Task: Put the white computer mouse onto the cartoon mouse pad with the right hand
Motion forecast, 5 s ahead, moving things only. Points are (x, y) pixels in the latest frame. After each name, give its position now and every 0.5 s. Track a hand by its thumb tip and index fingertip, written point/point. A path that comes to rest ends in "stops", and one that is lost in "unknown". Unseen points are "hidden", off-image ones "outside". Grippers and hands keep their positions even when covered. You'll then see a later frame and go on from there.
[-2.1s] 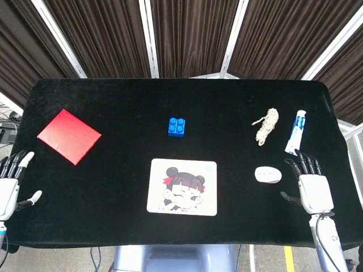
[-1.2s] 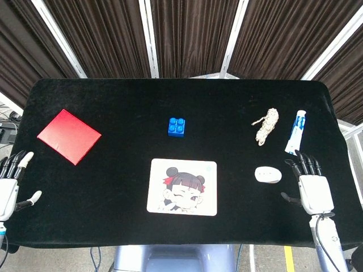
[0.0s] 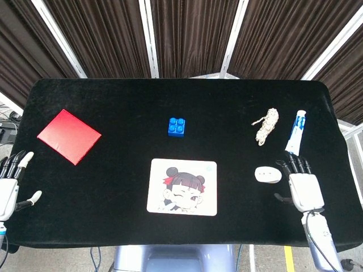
white computer mouse: (268, 175) (268, 175) (268, 175) (268, 175) (268, 174) (269, 169) (270, 163) (275, 161) (280, 164) (284, 168) (285, 169)
right robot hand: (275, 194)/(276, 162) (258, 189)/(261, 158) (252, 188)/(256, 154) (256, 184)/(261, 149) (259, 182)/(265, 148) (258, 176)/(265, 144) (258, 170)/(265, 139) (262, 166)/(270, 135) (268, 162)/(277, 132) (275, 161)/(286, 131) (283, 160)/(294, 129)

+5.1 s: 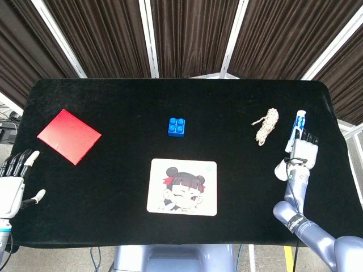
right robot hand: (285, 159)/(297, 129) (282, 153)/(290, 119) (281, 160)/(277, 125) (282, 175)/(269, 145) (287, 179)/(273, 151) (292, 178)/(277, 151) (295, 178)/(279, 151) (294, 181)/(279, 155) (293, 182)/(280, 159) (294, 183)/(282, 162) (289, 182)/(279, 161)

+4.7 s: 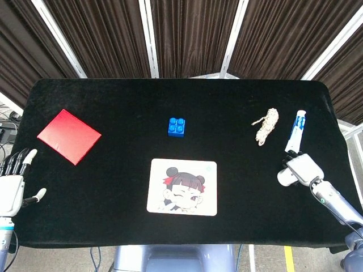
white computer mouse: (289, 175) (280, 170) (259, 160) (221, 162) (196, 173) (186, 182) stops
right robot hand: (294, 184)/(283, 163) (285, 179)/(274, 158) (266, 168)/(253, 149) (228, 168)/(211, 151) (203, 180)/(184, 163) (194, 188)/(173, 174) (194, 191)/(173, 178) (194, 189)/(174, 175) (202, 179)/(182, 161) (261, 165)/(258, 136) (293, 181)/(301, 147)

